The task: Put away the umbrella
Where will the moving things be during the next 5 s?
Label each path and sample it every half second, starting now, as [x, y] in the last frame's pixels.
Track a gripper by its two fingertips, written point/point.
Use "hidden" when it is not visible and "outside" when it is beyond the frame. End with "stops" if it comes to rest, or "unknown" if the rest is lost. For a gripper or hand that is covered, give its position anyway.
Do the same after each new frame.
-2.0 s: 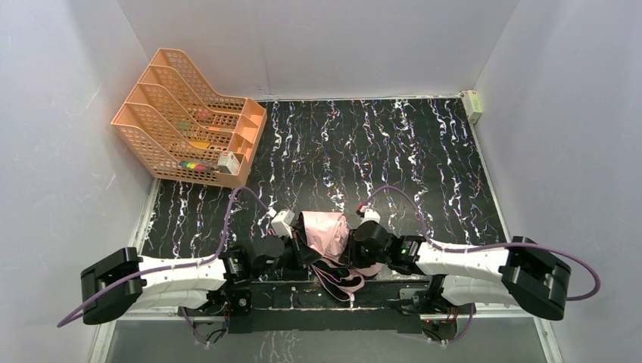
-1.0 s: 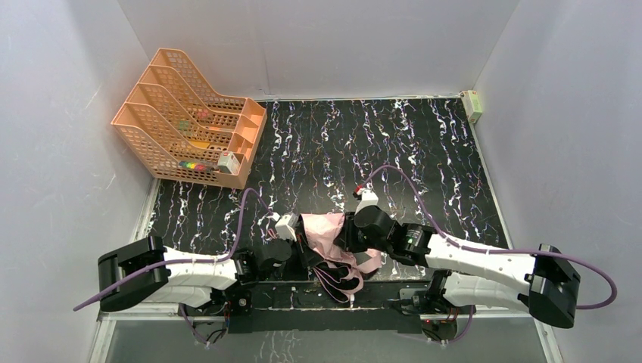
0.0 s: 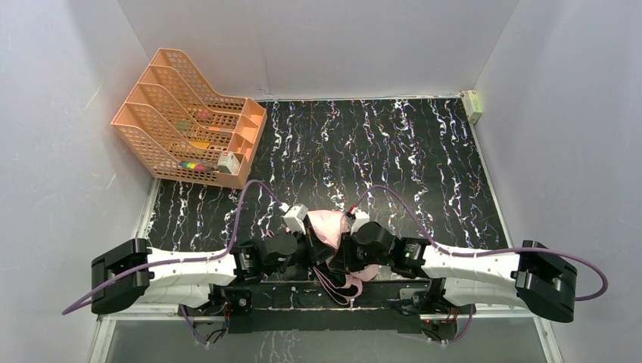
robot's left gripper: [335, 251]/[335, 251] [338, 249]/[338, 249] [336, 262]/[336, 262] [334, 273]/[334, 273] [334, 273]/[334, 273] [336, 274]/[336, 274] [325, 263]/[339, 266] [291, 226]/[316, 228] [310, 211]/[330, 226] [315, 219]/[331, 238] [316, 231]/[329, 249]
robot's right gripper: [329, 265]/[332, 265] [330, 277]/[332, 277] [325, 271]/[326, 270] [326, 241]/[327, 241] [320, 249]/[321, 249] [330, 252]/[332, 252] [335, 251]/[338, 251] [336, 252]/[341, 252] stops

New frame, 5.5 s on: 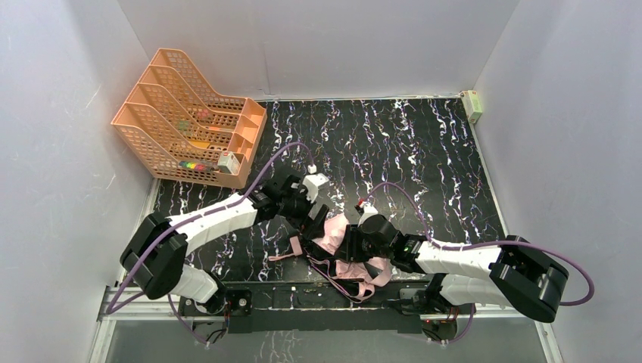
pink and black folding umbrella: [337, 253] [337, 253] [337, 254] [339, 255] [344, 256] [340, 251] [335, 232] [334, 220] stops
robot's left gripper: [309, 219]/[325, 236] [314, 230]/[328, 246] [317, 240]/[330, 257] [321, 245]/[329, 256] [324, 251]/[329, 257] [313, 236]/[318, 242] [305, 207]/[310, 214] [309, 200]/[313, 207] stops
robot's right gripper: [334, 255]/[343, 254] [334, 255]/[343, 254] [334, 255]/[343, 254] [336, 256]/[345, 256] [345, 258]/[357, 257] [367, 253]/[383, 253] [361, 261]/[373, 260] [359, 232]/[378, 232] [351, 240]/[362, 240] [353, 237]/[357, 237] [363, 248]/[363, 248]

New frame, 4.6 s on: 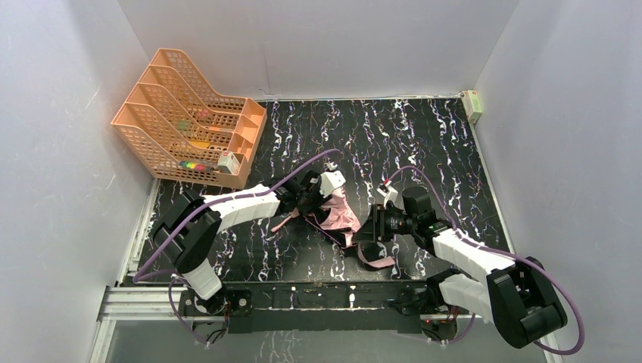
pink and black folding umbrella: [334, 218] [336, 219] [339, 220] [341, 220] [341, 221] [347, 235] [350, 260] [340, 264] [324, 255] [319, 252] [320, 245]
robot's left gripper: [312, 198]/[316, 205] [312, 198]/[316, 205] [315, 199]/[319, 206] [318, 198]/[321, 205] [316, 197]/[320, 203] [330, 214]/[332, 222] [334, 226]/[336, 234] [322, 235]/[322, 243] [316, 219]/[314, 227] stops
robot's right gripper: [352, 237]/[358, 237] [361, 246]/[361, 246] [370, 252]/[370, 252] [370, 266]/[370, 266] [362, 236]/[375, 237] [367, 191]/[386, 192] [366, 183]/[387, 178] [358, 196]/[376, 190] [338, 221]/[349, 211] [330, 231]/[339, 219] [330, 236]/[337, 226]

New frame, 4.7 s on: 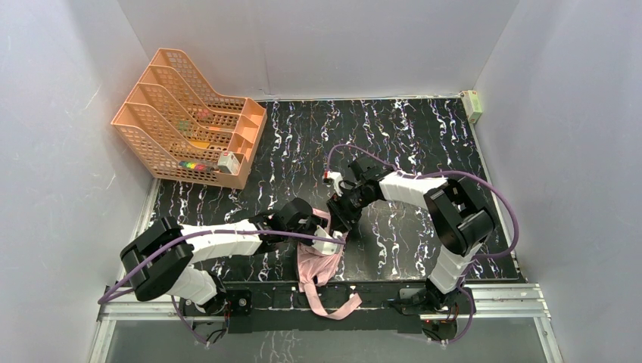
pink and black folding umbrella: [319, 252] [320, 241] [322, 229] [321, 230] [321, 235] [321, 238] [322, 239] [322, 239] stops
robot's left gripper: [318, 220]/[316, 228] [318, 217]/[316, 231] [310, 202]/[315, 230] [294, 189]/[314, 209] [282, 174]/[303, 186] [293, 187]/[307, 206] [311, 194]/[317, 215] [319, 214]/[322, 231] [323, 224]/[324, 231] [320, 224]/[321, 231] [315, 221]/[316, 229]
robot's right gripper: [330, 237]/[337, 226] [332, 234]/[336, 228] [337, 219]/[342, 211] [336, 221]/[338, 211] [335, 221]/[336, 212] [334, 223]/[335, 213] [335, 224]/[335, 215] [335, 225]/[335, 216] [339, 228]/[339, 217] [343, 232]/[349, 211] [362, 198]/[385, 184]

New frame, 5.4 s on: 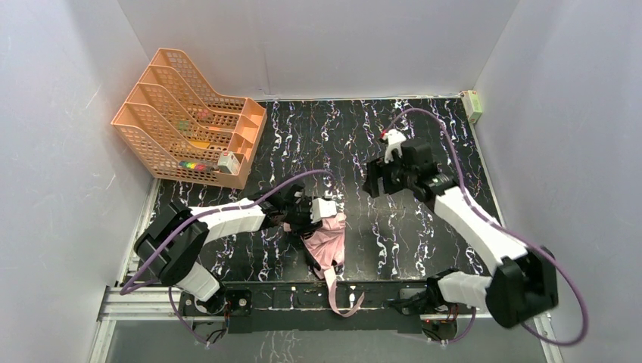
pink and black folding umbrella: [324, 242] [324, 244] [324, 245] [324, 246] [324, 246] [323, 245] [322, 245] [324, 234] [326, 227] [323, 227] [318, 232]
robot's left gripper: [315, 222]/[316, 230] [319, 221]/[318, 230] [322, 220]/[321, 229] [322, 221]/[321, 229] [322, 219]/[320, 228] [320, 218]/[319, 226] [316, 218]/[315, 228] [311, 202]/[315, 222] [285, 189]/[305, 202] [272, 202]/[294, 207] [292, 208]/[308, 219]
robot's right gripper: [362, 188]/[383, 179] [335, 206]/[349, 196] [327, 223]/[338, 211] [326, 228]/[335, 215] [327, 233]/[336, 222] [327, 233]/[334, 225] [324, 233]/[331, 224] [329, 226]/[337, 216] [332, 221]/[339, 208] [331, 227]/[334, 213] [329, 233]/[330, 221]

